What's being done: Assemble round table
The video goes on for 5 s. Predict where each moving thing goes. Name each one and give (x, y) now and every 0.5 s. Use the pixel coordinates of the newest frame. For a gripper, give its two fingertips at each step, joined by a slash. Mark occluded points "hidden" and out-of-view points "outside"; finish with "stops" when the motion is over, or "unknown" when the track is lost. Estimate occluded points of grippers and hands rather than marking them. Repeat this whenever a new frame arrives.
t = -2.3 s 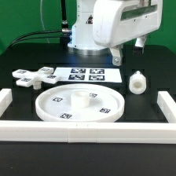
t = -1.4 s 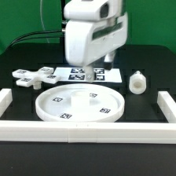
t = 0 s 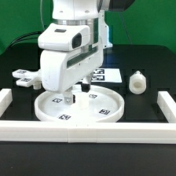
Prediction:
white round tabletop: (79, 105) (80, 105) (81, 104) (81, 104) (81, 104) (81, 104) (82, 104) (91, 106) (110, 108) (117, 109) (119, 109)
gripper: (70, 104)/(84, 93) (76, 99)/(78, 97) (82, 89)/(82, 89) (77, 97)/(85, 90) (74, 102)/(87, 91) (74, 108)/(87, 96) (77, 105)/(85, 98) (87, 109)/(94, 101) (105, 111)/(110, 103) (115, 111)/(120, 102) (109, 108)/(119, 95)

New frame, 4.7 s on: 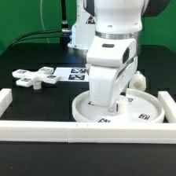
gripper: (114, 111)/(120, 102) (107, 97)/(119, 86) (113, 86)/(128, 77) (112, 86)/(131, 78) (118, 80)/(146, 77) (124, 80)/(153, 81) (123, 79)/(151, 80) (123, 79)/(150, 80) (123, 77)/(150, 78) (124, 80)/(149, 80) (123, 86)/(149, 86)

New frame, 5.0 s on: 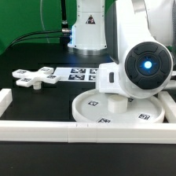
white cylindrical table leg: hidden hidden hidden hidden (136, 51) (133, 60) (128, 64) (123, 69) (118, 73) (120, 77) (120, 81)
gripper: (123, 86)/(149, 86) (129, 87)/(144, 86) (127, 75)/(143, 73) (129, 72)/(146, 69) (127, 55)/(146, 51) (125, 66)/(145, 61) (117, 64)/(137, 61) (103, 67)/(124, 65) (107, 69)/(128, 68) (112, 73)/(131, 72) (111, 79)/(130, 77)

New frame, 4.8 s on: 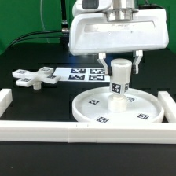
white cylindrical table leg: (120, 79) (119, 83) (119, 83) (119, 83) (119, 83) (121, 83) (121, 83) (119, 81) (119, 81) (118, 82) (120, 83)
gripper: (111, 77)/(130, 75) (109, 79)/(129, 78) (104, 74)/(135, 72) (105, 68)/(136, 66) (107, 76)/(137, 72) (111, 76)/(139, 70) (107, 76)/(135, 69) (109, 76)/(128, 72) (110, 76)/(128, 72) (108, 75)/(128, 74) (115, 73)/(130, 76)

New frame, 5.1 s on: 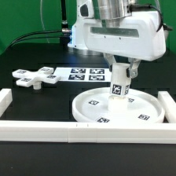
gripper: (116, 73)/(130, 76) (110, 73)/(132, 77) (106, 75)/(136, 75) (103, 78)/(133, 73) (103, 80)/(131, 72) (112, 82)/(129, 72) (115, 83)/(124, 72) (124, 85)/(120, 73) (122, 84)/(115, 75) (120, 83)/(116, 76) (116, 82)/(123, 76)

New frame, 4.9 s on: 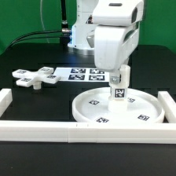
gripper: (117, 83)/(121, 76) (113, 82)/(127, 77) (110, 81)/(128, 78) (110, 79)/(129, 80) (114, 77)/(129, 82) (116, 77)/(127, 83) (111, 77)/(138, 81) (108, 80)/(139, 79) (108, 83)/(137, 76) (111, 84)/(131, 75) (116, 85)/(126, 74)

